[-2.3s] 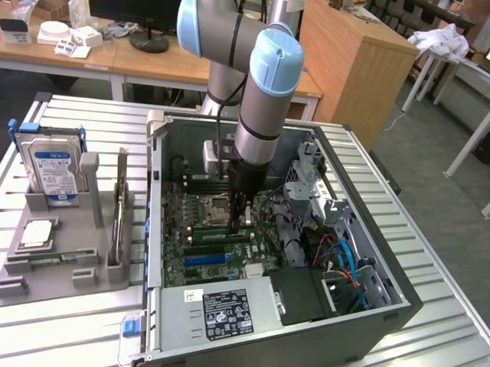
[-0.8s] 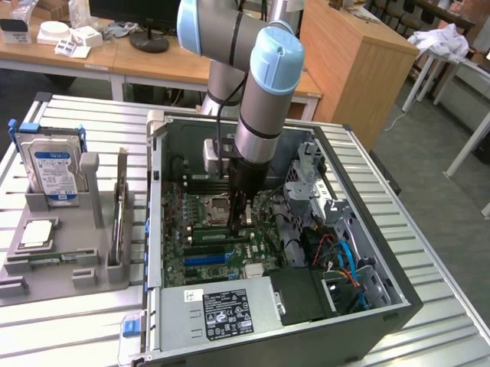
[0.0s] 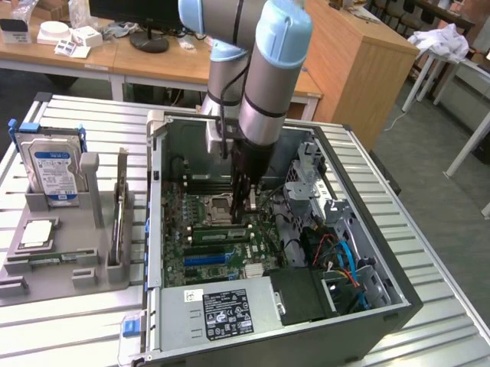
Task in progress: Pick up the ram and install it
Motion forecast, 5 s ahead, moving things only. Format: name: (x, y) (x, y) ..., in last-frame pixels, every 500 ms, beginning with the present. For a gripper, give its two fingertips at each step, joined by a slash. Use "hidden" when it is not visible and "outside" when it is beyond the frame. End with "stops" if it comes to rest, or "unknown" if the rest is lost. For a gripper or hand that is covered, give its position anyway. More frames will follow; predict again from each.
black robot gripper: (237, 223)/(235, 215) (239, 215)/(237, 207) (241, 207)/(239, 198) (243, 198)/(241, 190) (244, 192)/(243, 184) (246, 187)/(244, 178) (247, 183)/(245, 175) (247, 183)/(245, 175) (247, 182)/(245, 177) (248, 181)/(247, 177) (251, 181)/(250, 178)

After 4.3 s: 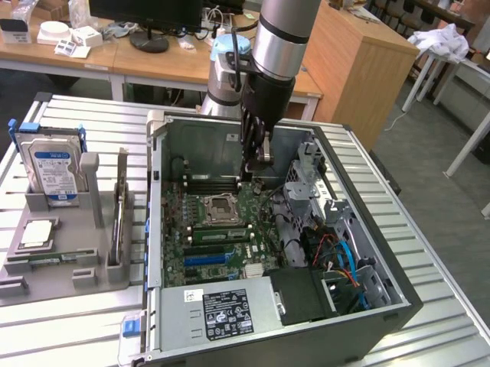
black robot gripper: (247, 180)/(246, 177) (249, 181)/(249, 178) (252, 181)/(252, 178) (255, 181)/(255, 178) (257, 182)/(256, 179) (256, 185)/(255, 182) (256, 188)/(255, 185) (255, 191)/(254, 188) (253, 196)/(253, 193) (252, 201)/(252, 198) (251, 205)/(250, 202)

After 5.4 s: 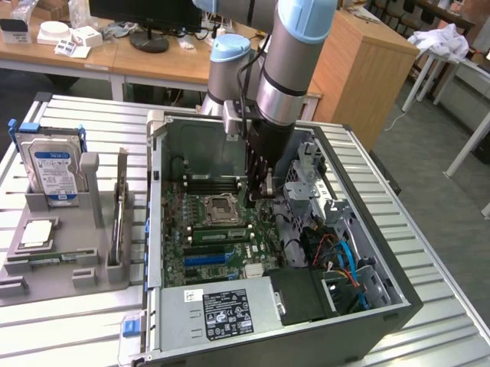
black robot gripper: (250, 207)/(250, 204) (249, 210)/(249, 207) (249, 213)/(248, 210) (248, 215)/(247, 212) (247, 217)/(247, 214) (247, 218)/(247, 215) (249, 218)/(249, 215) (252, 219)/(252, 216) stops

